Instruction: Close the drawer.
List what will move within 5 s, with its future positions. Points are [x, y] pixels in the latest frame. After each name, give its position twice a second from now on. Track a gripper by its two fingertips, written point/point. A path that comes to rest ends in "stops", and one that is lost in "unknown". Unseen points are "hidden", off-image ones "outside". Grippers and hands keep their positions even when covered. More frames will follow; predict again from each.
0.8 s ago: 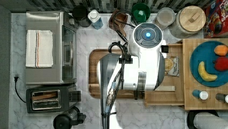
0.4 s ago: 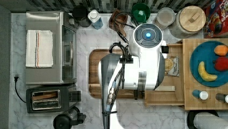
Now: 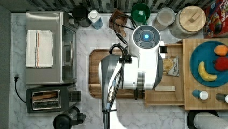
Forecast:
wooden drawer with black handle: [166, 74] [166, 74] [166, 74] [166, 74] [166, 74] [166, 74] [167, 74] [168, 74] [179, 74] [193, 74] [202, 74]
gripper: [138, 62]/[134, 59] [142, 64]/[127, 60] [137, 67]/[127, 65] [123, 66]/[120, 66] [117, 68]/[114, 68] [124, 73]/[121, 73] [132, 76]/[130, 76] [136, 70]/[133, 71] [146, 71]/[143, 72] [163, 70]/[161, 71] [173, 71]/[170, 72]

